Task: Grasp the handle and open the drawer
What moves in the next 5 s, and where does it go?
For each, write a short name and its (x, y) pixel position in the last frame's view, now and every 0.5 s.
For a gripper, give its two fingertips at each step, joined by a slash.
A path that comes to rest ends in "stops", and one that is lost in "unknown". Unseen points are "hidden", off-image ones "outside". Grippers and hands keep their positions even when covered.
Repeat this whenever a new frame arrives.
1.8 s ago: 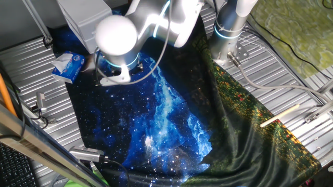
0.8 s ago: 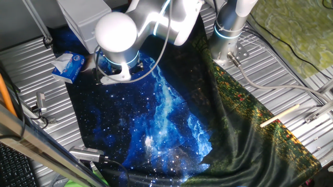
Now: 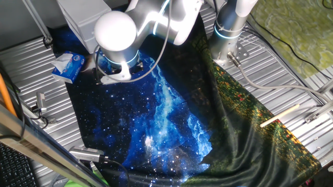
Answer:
gripper: (129, 73)/(129, 73) (129, 73)/(129, 73) (128, 74)/(128, 74) (129, 74)/(129, 74) (129, 74)/(129, 74) (127, 72)/(127, 72) (125, 67)/(125, 67) (123, 62)/(123, 62) (119, 58)/(119, 58) (113, 56)/(113, 56) (112, 55)/(112, 55)

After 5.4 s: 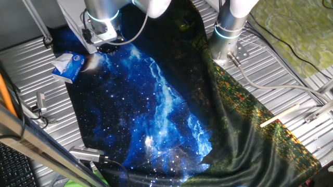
gripper: (112, 54)/(112, 54) (112, 55)/(112, 55) (111, 55)/(111, 55) (112, 54)/(112, 54) (111, 55)/(111, 55) (115, 54)/(111, 55) (117, 52)/(113, 53) (115, 47)/(108, 50) (114, 44)/(107, 47) stops

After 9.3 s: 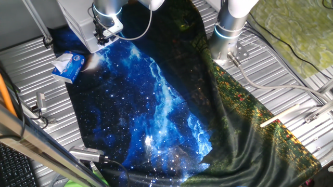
white plastic drawer with black knob: (95, 28) (95, 28) (95, 28) (95, 28) (95, 28) (96, 29) (97, 30) (98, 32) (99, 34) (100, 36) (101, 37)
gripper: (111, 42)/(104, 46) (109, 43)/(106, 45) (109, 43)/(106, 45) (110, 44)/(106, 45) (110, 44)/(106, 46) (110, 45)/(106, 47) (111, 47)/(107, 48) (112, 48)/(108, 50) (113, 50)/(109, 52) (114, 52)/(110, 54) (115, 53)/(111, 55)

